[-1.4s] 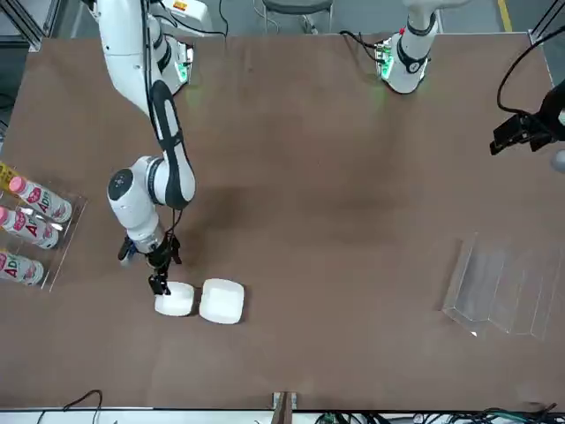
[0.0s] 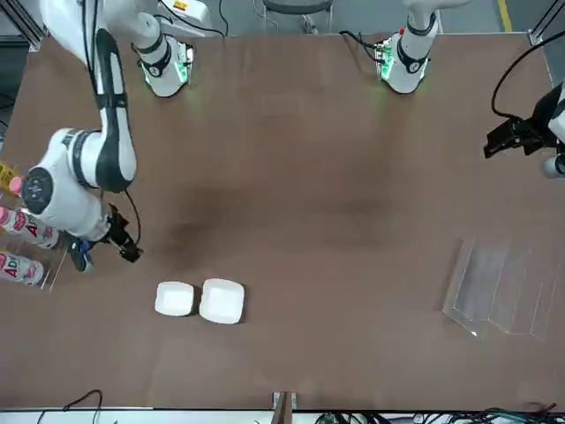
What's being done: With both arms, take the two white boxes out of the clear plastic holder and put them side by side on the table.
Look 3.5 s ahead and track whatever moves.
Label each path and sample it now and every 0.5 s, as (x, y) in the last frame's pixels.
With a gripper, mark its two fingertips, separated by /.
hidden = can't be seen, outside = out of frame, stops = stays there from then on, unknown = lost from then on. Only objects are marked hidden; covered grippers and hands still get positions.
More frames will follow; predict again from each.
left gripper: (133, 261)/(141, 253) (122, 251)/(128, 243) (113, 242)/(117, 234) (109, 239)/(112, 231) (98, 241)/(101, 232) (81, 244)/(84, 235) (58, 226)/(62, 217) (44, 211)/(48, 202)

